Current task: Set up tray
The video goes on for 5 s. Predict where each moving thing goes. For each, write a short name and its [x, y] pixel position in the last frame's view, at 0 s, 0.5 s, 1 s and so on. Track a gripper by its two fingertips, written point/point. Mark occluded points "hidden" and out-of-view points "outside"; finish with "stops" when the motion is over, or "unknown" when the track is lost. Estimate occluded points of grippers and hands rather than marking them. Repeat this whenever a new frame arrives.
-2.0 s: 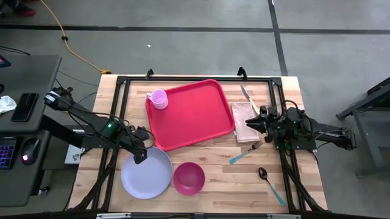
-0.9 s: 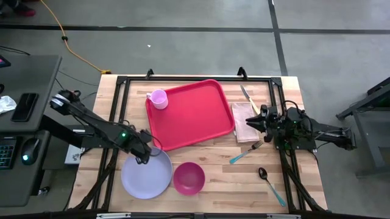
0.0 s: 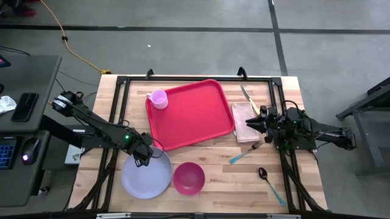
lavender plate: [147, 173] [147, 173] [147, 173] [146, 172] [148, 174] [147, 173] [144, 170] [144, 162] [164, 139] [187, 123] [200, 115]
robot's left gripper: [139, 146]/[142, 153] [145, 140]/[148, 147] [147, 141]/[149, 148] [147, 144]/[149, 151] [145, 151]/[146, 152] [143, 152]/[143, 152] [134, 148]/[134, 148] [129, 142]/[129, 142] [140, 128]/[140, 128] [162, 119]/[162, 119] [177, 110]/[177, 110]

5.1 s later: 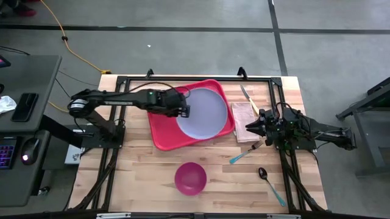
lavender plate: [202, 113] [197, 113] [195, 111] [194, 112] [191, 113] [190, 113] [189, 114] stops
robot's left gripper: [178, 111]/[178, 111] [175, 111]/[175, 111] [173, 107]/[174, 107] [171, 109]/[171, 109] [169, 108]/[169, 108] [167, 109]/[168, 109] [166, 109]/[167, 110] [164, 109]/[167, 110] [163, 109]/[167, 111] [179, 106]/[182, 108] [184, 135]/[186, 138]

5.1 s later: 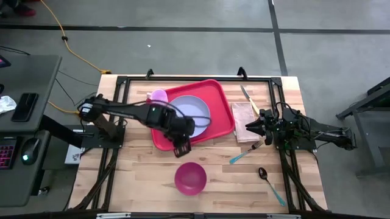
robot's left gripper: [184, 139]/[185, 142] [185, 152]/[186, 155] [188, 160]/[189, 163] [189, 165]/[190, 168] [192, 155]/[196, 164] [192, 159]/[196, 169] [191, 160]/[194, 169] [192, 161]/[194, 170] [192, 164]/[194, 169] stops
robot's right gripper: [246, 129]/[245, 127] [246, 130]/[245, 127] [246, 130]/[245, 128] [247, 134]/[246, 132] [248, 136]/[247, 134] [248, 138]/[247, 136] stops

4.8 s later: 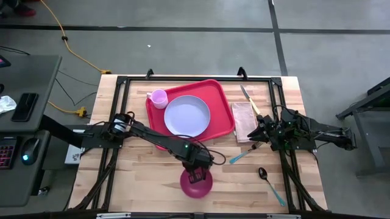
magenta bowl: [196, 181] [199, 173] [202, 142] [202, 123] [200, 113] [198, 108] [195, 109] [192, 110] [189, 113] [189, 115] [188, 116]
robot's left gripper: [193, 168]/[193, 168] [194, 157]/[194, 158] [193, 132]/[193, 132] [190, 109]/[190, 109] [188, 104]/[188, 104] [186, 97]/[186, 98] [186, 99]/[186, 100] [180, 102]/[180, 102] [180, 105]/[180, 105] [179, 109]/[179, 109] [178, 109]/[178, 109]

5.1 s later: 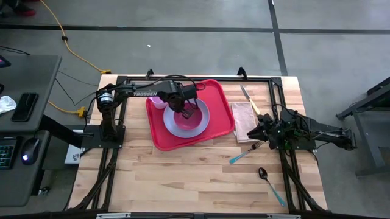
robot's left gripper: [178, 109]/[178, 109] [175, 108]/[176, 109] [175, 107]/[177, 110] [172, 108]/[175, 110] [172, 101]/[176, 103] [173, 102]/[177, 104] [158, 109]/[161, 112] [153, 105]/[156, 108] [153, 108]/[155, 111] [161, 126]/[162, 129] [162, 130]/[163, 134]
robot's right gripper: [248, 137]/[247, 136] [248, 137]/[247, 136] [248, 137]/[247, 136] [248, 137]/[247, 136] [247, 136]/[247, 134] [247, 135]/[246, 133] [247, 135]/[246, 133] [246, 131]/[245, 129] [245, 126]/[245, 124] stops

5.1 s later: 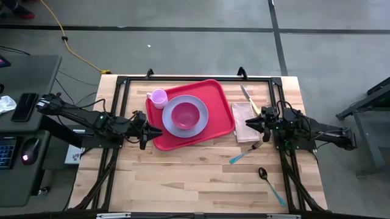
robot's left gripper: [162, 130]/[162, 134] [152, 124]/[153, 127] stops
robot's right gripper: [245, 124]/[245, 122] [247, 122]/[247, 120] [245, 121]/[247, 119] [254, 122]/[256, 120] [255, 121]/[257, 120] [253, 121]/[255, 119] [252, 123]/[256, 121] [250, 123]/[255, 121] [243, 119]/[247, 117] [239, 111]/[241, 106] [235, 108]/[236, 104]

